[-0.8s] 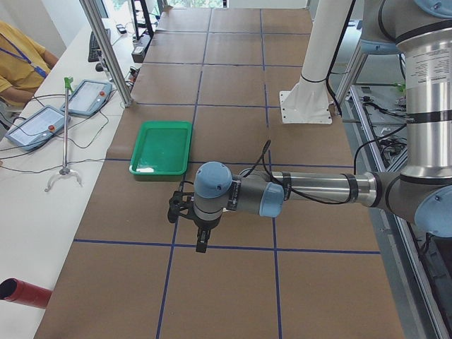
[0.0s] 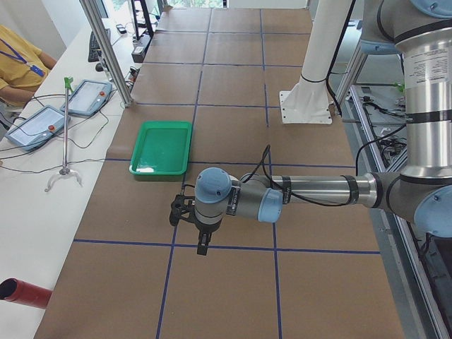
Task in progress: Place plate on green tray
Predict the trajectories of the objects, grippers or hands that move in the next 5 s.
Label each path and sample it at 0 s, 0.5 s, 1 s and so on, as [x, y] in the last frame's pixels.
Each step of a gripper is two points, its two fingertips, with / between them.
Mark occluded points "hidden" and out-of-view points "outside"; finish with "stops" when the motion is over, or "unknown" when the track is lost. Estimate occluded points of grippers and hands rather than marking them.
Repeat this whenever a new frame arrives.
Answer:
white plate with yellow utensil: hidden hidden hidden [222, 194] [222, 194] [223, 191] [223, 177] [208, 157] [181, 140] [163, 139] [163, 144]
robot's left gripper: [202, 249]/[208, 223] [209, 241]/[214, 219] [216, 228]/[219, 207] [216, 225]/[219, 206] [216, 222]/[219, 206] [219, 212]/[220, 211] [224, 201]/[224, 200] [204, 180]/[205, 179] [171, 158]/[171, 158] [157, 156]/[157, 155] [160, 157]/[160, 157]

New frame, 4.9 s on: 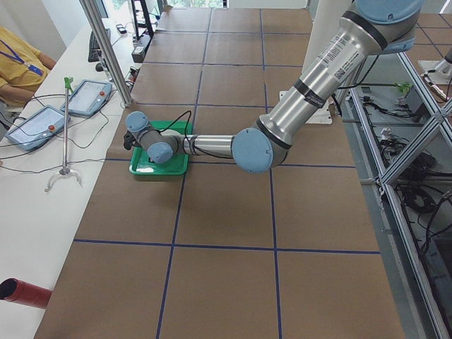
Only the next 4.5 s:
robot's left gripper: [160, 157]/[160, 157] [156, 162]/[158, 154] [156, 168]/[159, 151] [166, 181]/[169, 162] [184, 224]/[191, 202] [197, 247]/[204, 223] stops

